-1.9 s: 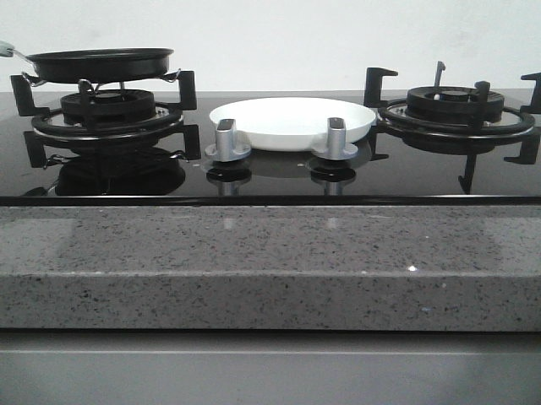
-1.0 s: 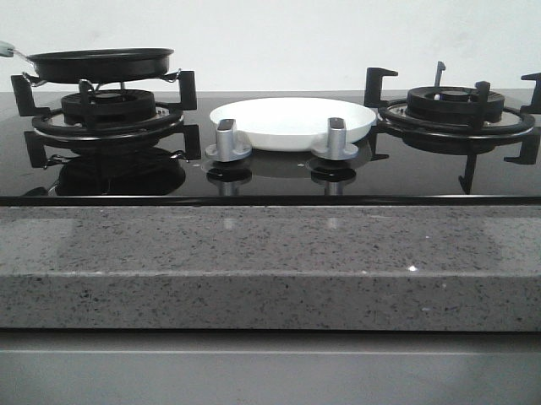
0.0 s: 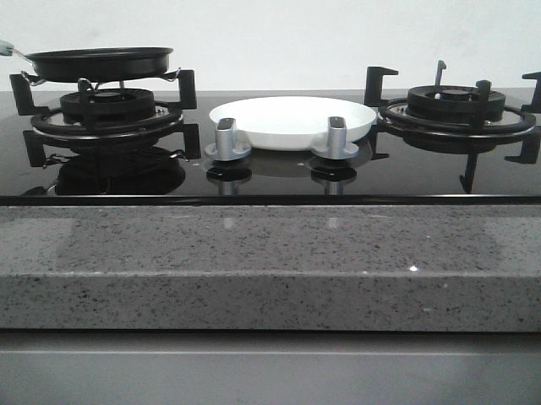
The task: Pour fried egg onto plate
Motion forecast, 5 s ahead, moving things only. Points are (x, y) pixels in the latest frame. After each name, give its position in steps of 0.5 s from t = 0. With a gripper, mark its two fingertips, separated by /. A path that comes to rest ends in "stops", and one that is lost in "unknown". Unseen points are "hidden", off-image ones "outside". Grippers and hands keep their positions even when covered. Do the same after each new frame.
white plate: (292, 123) (292, 123) (292, 123) (292, 123) (292, 123) (292, 123) (292, 123) (292, 123) (293, 120) (298, 106) (299, 83)
robot's right gripper: outside outside outside outside outside outside (368, 57)/(391, 58) (364, 104)/(383, 104) (368, 111)/(375, 111) (365, 79)/(367, 79) (370, 41)/(372, 41)

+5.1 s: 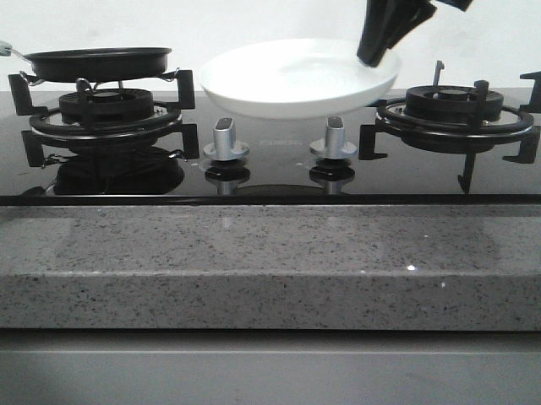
white plate: (299, 78) (295, 94) (292, 95) stops
robot's right gripper: (374, 52)/(376, 53) (378, 66)/(381, 66) stops

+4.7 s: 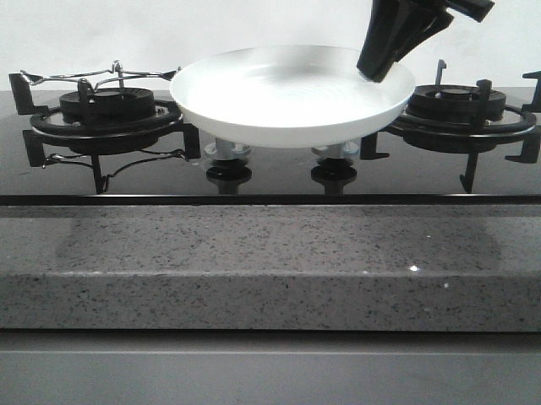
white plate: (292, 95) (295, 100) (294, 100) (296, 103) stops
black frying pan: hidden (232, 12) (223, 7) (218, 4) hidden hidden hidden (92, 21) (91, 48) (98, 54) (99, 61)
fried egg: hidden (247, 24) (233, 15) (252, 55) (272, 84) stops

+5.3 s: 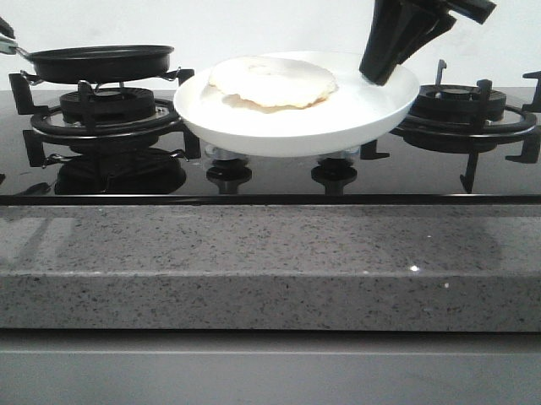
white plate: (297, 104) (297, 104) (297, 104) (297, 104) (297, 104) (297, 104) (289, 89) (268, 48) (281, 104) (285, 117) (283, 123)
fried egg: (273, 82) (273, 82) (273, 82) (273, 82) (273, 82) (273, 82) (269, 67) (258, 29) (272, 86) (276, 102) (274, 111)
robot's right gripper: (378, 69)/(381, 70) (378, 69)/(381, 70) (378, 69)/(381, 70) (378, 69)/(381, 70) (378, 69)/(381, 70) (378, 69)/(381, 70) (377, 68)/(379, 69) (351, 22)/(353, 23) (354, 90)/(356, 91) (357, 95)/(366, 97) (355, 58)/(367, 62)

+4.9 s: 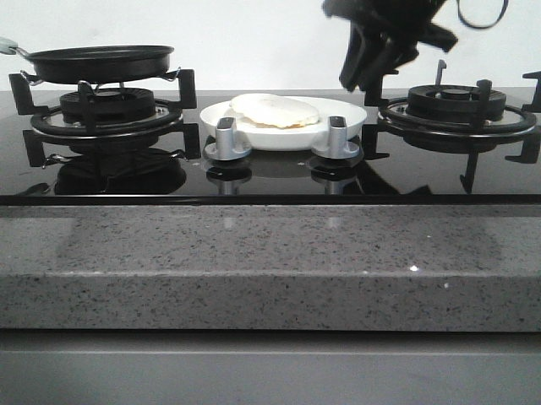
robot's right gripper: (354, 77)/(368, 80) (365, 34)/(365, 34) outside outside outside outside stops

